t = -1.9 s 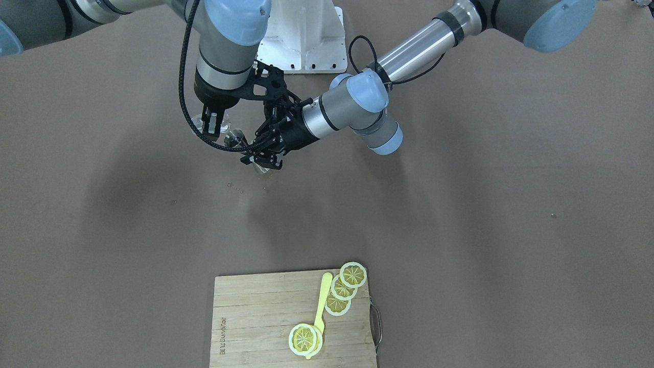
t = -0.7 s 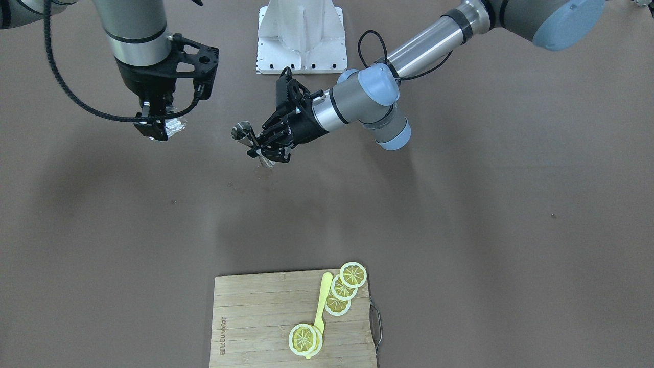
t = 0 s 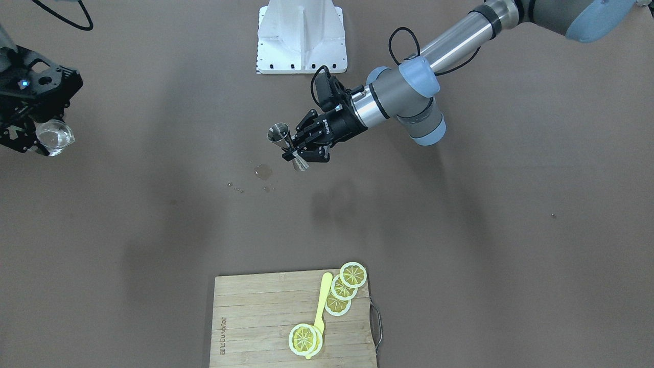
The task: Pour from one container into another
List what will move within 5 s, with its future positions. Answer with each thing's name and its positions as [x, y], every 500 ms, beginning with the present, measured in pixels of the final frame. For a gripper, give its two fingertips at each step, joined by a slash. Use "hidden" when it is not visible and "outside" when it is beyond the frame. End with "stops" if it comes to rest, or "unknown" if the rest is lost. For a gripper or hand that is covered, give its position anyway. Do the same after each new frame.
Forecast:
small clear glass: [53, 136] hidden hidden hidden hidden [1, 200] [9, 204] [17, 209] stops
steel double-cone jigger: [288, 146] [335, 146] [382, 146] [424, 147] [462, 148] [499, 149] [504, 155] [509, 160] [511, 164] [514, 165] [517, 167]
robot's left gripper: [283, 159]/[282, 152] [317, 168]/[314, 161] [370, 167]/[364, 161] [431, 161]/[422, 157] [474, 160]/[464, 158] [500, 164]/[490, 163] [507, 168]/[498, 168] [511, 173]/[502, 173] [513, 176]/[504, 177] [516, 177]/[508, 178] [519, 178]/[511, 179]
robot's right gripper: [65, 133]/[48, 153] [20, 140]/outside outside outside outside [5, 192]/outside [21, 199]/[1, 214] [29, 206]/[10, 221] stops

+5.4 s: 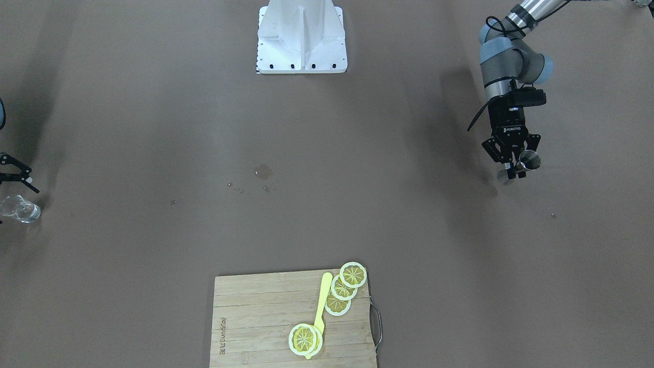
robot's left gripper: [522, 179]/[514, 180] [522, 181]/[514, 182] [517, 185]/[509, 186] [516, 185]/[508, 186] [515, 185]/[507, 186] [519, 184]/[501, 186] [527, 178]/[491, 182] [527, 173]/[491, 176] [539, 160]/[501, 162] [535, 153]/[495, 152] [533, 154]/[491, 149]
robot's right gripper: [36, 195]/[3, 222] [39, 186]/[6, 214] [17, 174]/outside outside outside outside outside outside outside outside outside

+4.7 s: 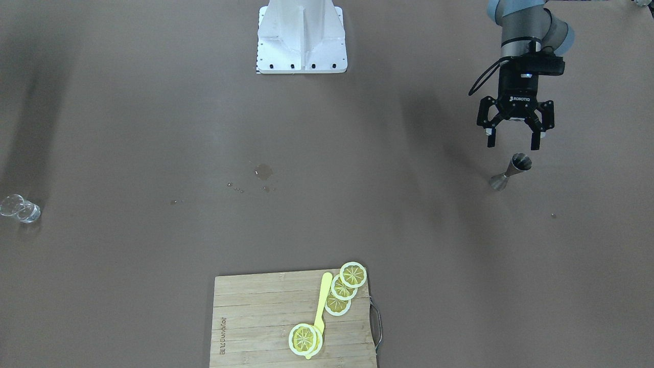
robot's left gripper: [534, 152]/[493, 149] [531, 156]/[489, 149] [540, 171]/[495, 158] [546, 178]/[501, 162] [581, 182]/[532, 167] [603, 181]/[552, 167] [630, 164]/[581, 153] outside/[638, 118] outside outside outside

